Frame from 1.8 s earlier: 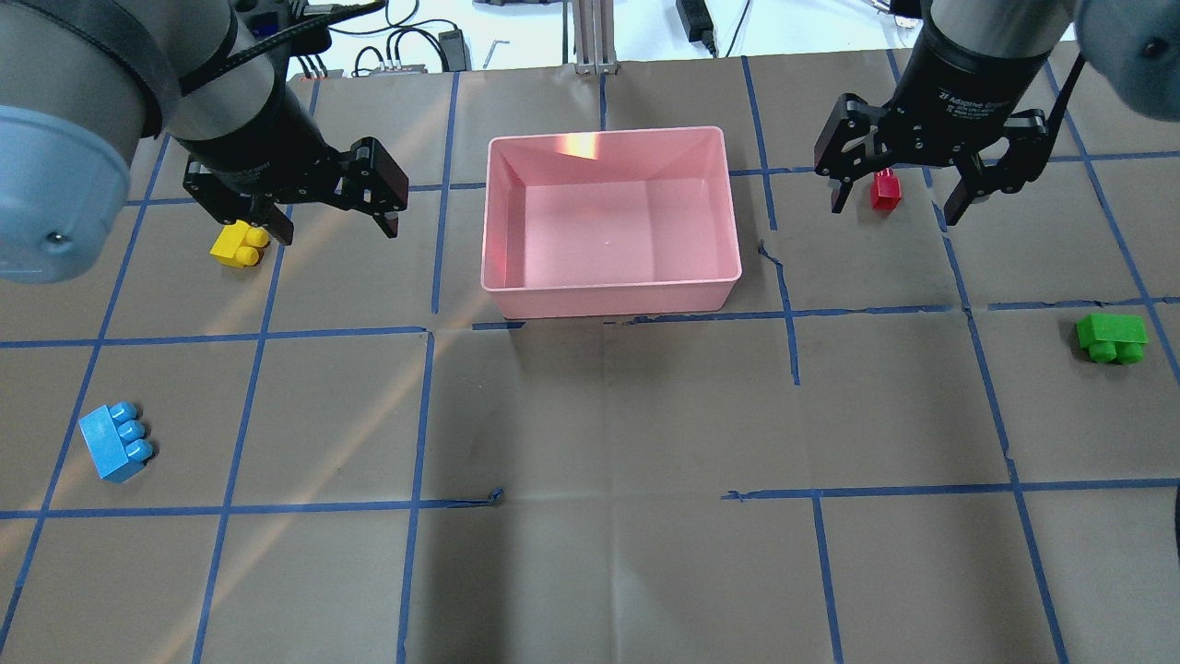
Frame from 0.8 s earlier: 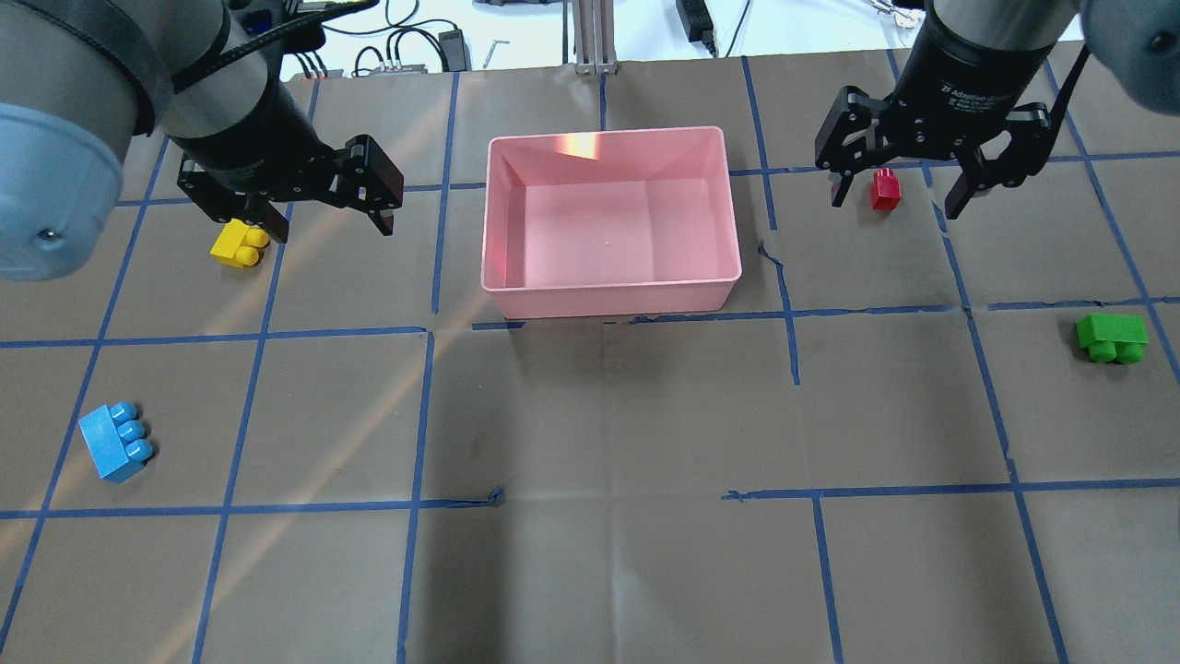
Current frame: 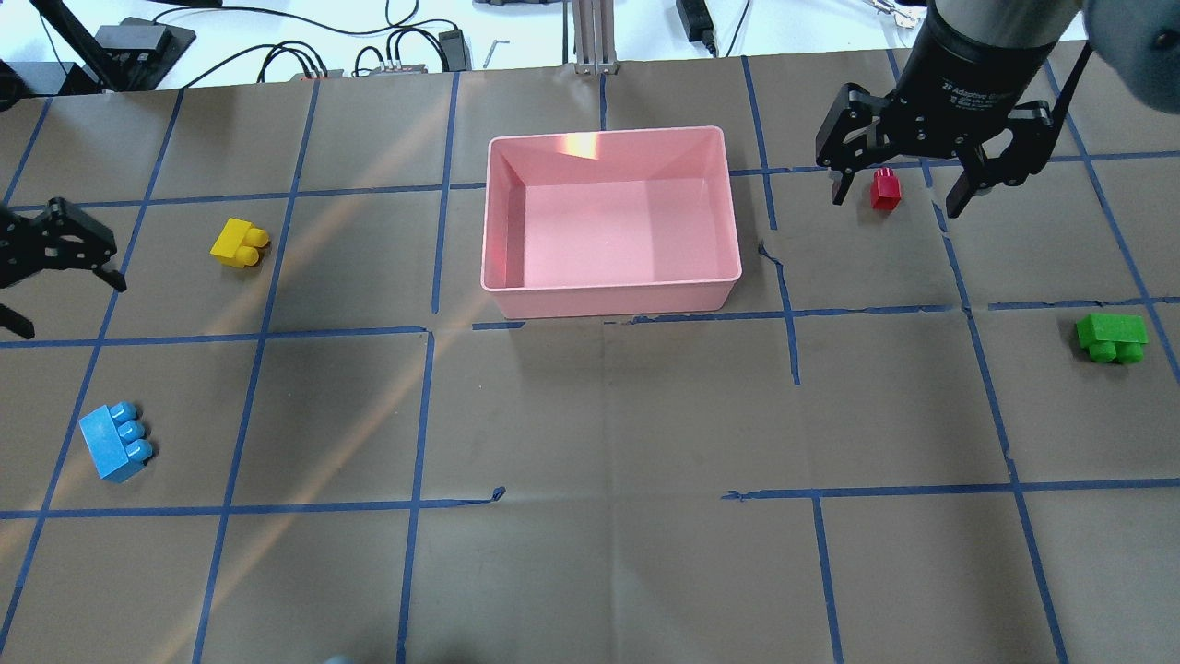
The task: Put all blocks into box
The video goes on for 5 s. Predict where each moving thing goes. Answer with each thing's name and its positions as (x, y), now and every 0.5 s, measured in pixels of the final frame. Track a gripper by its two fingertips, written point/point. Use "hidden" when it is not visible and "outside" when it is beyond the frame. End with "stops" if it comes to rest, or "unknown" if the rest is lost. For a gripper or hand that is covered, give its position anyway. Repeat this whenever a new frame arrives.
blue block: (116, 441) (116, 441) (116, 441) (116, 441) (116, 444) (108, 419) (116, 378) (284, 258) (411, 199) (509, 206) (555, 243)
robot's left gripper: (38, 339)/(120, 295) (12, 412)/(83, 363) (55, 432)/(121, 389) (81, 455)/(143, 414) (96, 456)/(147, 422) (97, 447)/(137, 421) (118, 369)/(161, 348) (267, 250)/(312, 244) (436, 167)/(479, 172) (518, 200)/(558, 208) (484, 195)/(546, 207)
robot's right gripper: (839, 200)/(943, 212) (846, 198)/(950, 207) (941, 174)/(1044, 175) (1121, 184)/outside outside (1127, 264)/outside (1079, 304)/(1152, 312) (1078, 317)/(1150, 322) (1079, 322)/(1151, 327) (1081, 331)/(1153, 336) (1088, 336)/(1141, 341)

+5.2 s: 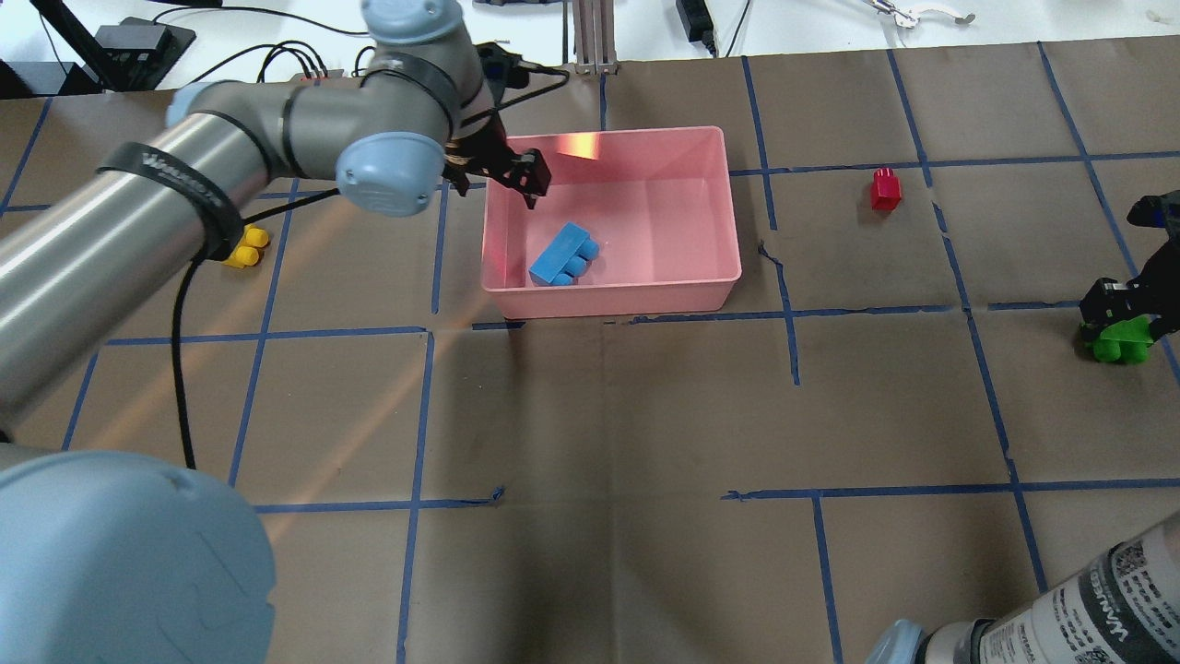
yellow block: (240, 243) (240, 243) (240, 243) (240, 243) (238, 243) (232, 238) (263, 224) (377, 204) (491, 184) (529, 190) (529, 208)
green block: (1119, 338) (1152, 307) (1126, 251) (955, 188) (753, 213) (700, 248) (685, 258) (690, 263) stops
robot's left gripper: (439, 183)/(502, 191) (274, 191)/(338, 185) (187, 230)/(243, 241) (199, 234)/(248, 254) (227, 249)/(270, 265) (228, 245)/(260, 257) (224, 233)/(256, 246) (316, 181)/(348, 200) (477, 162)/(506, 188) (532, 188)/(560, 215) (493, 174)/(538, 216)
robot's right gripper: (1092, 333)/(1144, 337) (1127, 295)/outside (1081, 209)/(1143, 211) (869, 181)/(929, 186) (710, 218)/(762, 227) (670, 254)/(719, 261) (653, 244)/(715, 252) (685, 173)/(758, 182) (794, 144)/(866, 148) (857, 149)/(922, 152) (848, 178)/(908, 181)

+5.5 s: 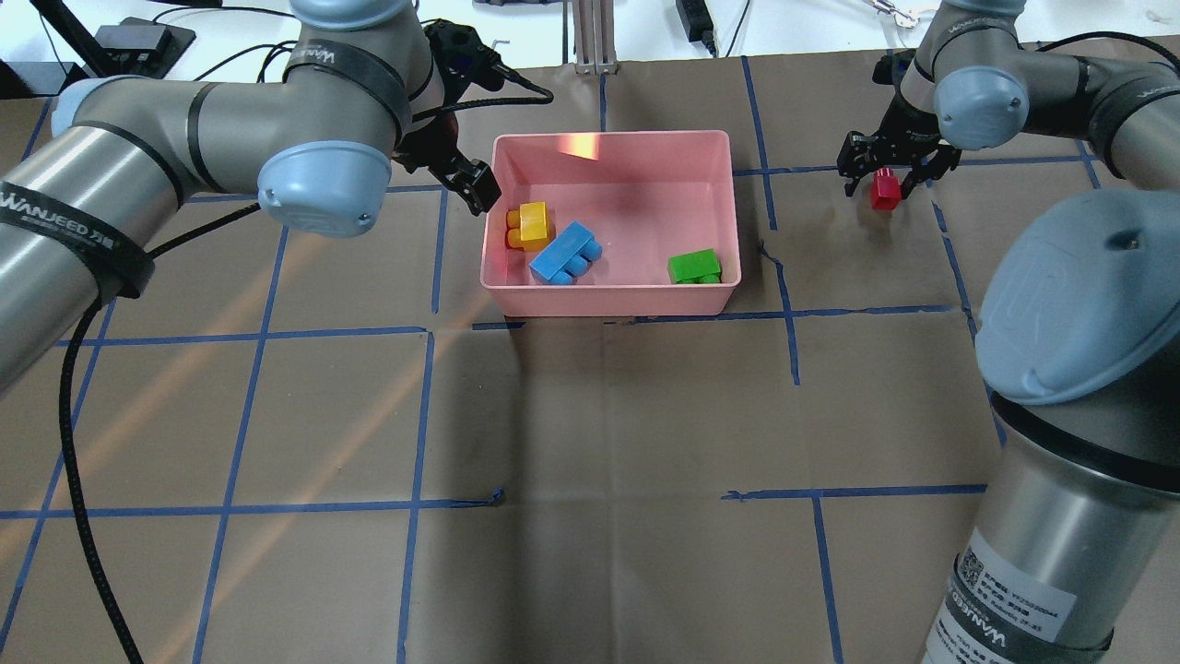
red block: (885, 188) (881, 190) (902, 131) (822, 124) (680, 177) (659, 205) (654, 223) stops
robot's left gripper: (421, 170)/(480, 207) (345, 194)/(421, 222) (280, 227)/(367, 242) (270, 246)/(363, 251) (254, 270)/(351, 274) (245, 253)/(344, 256) (252, 196)/(347, 198) (250, 187)/(345, 189) stops
robot's right gripper: (849, 192)/(901, 195) (869, 193)/(891, 193) (877, 143)/(903, 144) (754, 142)/(781, 146) (656, 197)/(681, 202) (644, 202)/(678, 208) (669, 154)/(739, 168) (764, 145)/(848, 154) (802, 198)/(898, 202) (806, 218)/(904, 223) (806, 218)/(905, 222)

